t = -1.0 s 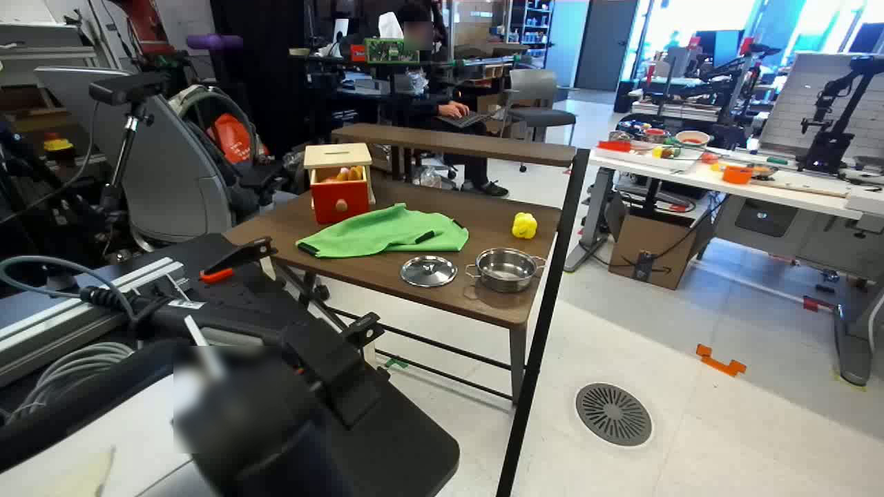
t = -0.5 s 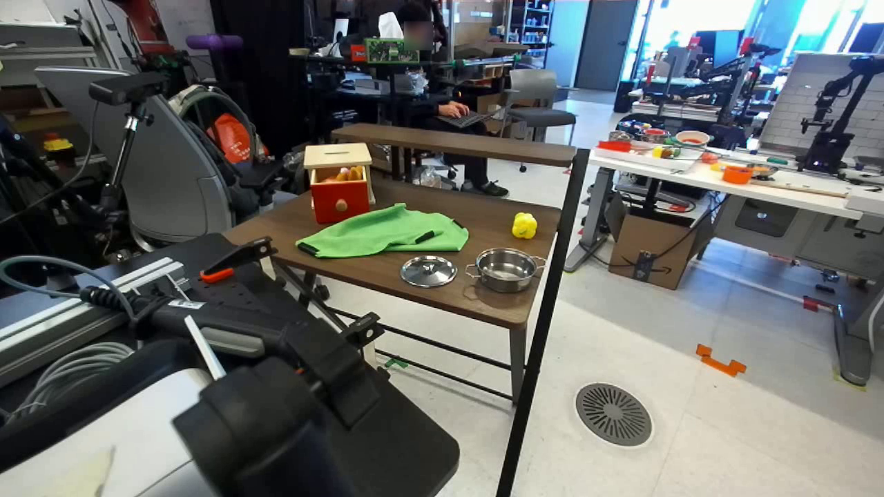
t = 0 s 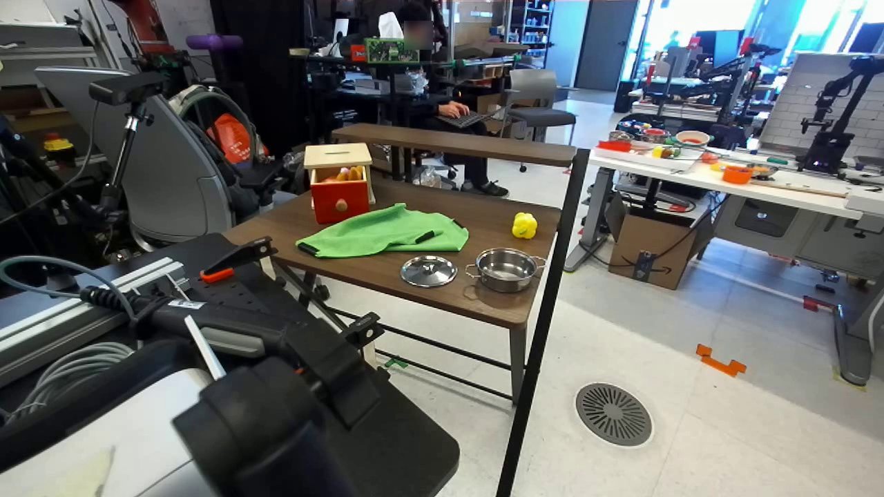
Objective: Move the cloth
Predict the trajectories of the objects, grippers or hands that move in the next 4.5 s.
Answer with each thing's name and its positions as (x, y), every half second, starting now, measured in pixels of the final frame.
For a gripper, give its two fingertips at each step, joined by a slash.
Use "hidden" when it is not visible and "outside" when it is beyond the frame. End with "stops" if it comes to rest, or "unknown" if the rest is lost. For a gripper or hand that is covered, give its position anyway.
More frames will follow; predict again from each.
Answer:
green cloth: (384, 232) (384, 232) (384, 232) (384, 232) (386, 232) (395, 233) (404, 234) (414, 233) (426, 228) (438, 224)
robot gripper: outside outside (358, 152)/(394, 164) (369, 185)/(402, 200) (383, 214)/(413, 232) (398, 221)/(428, 238) (414, 227)/(443, 244) (428, 229)/(457, 245) (441, 225)/(468, 241) (453, 221)/(478, 236)

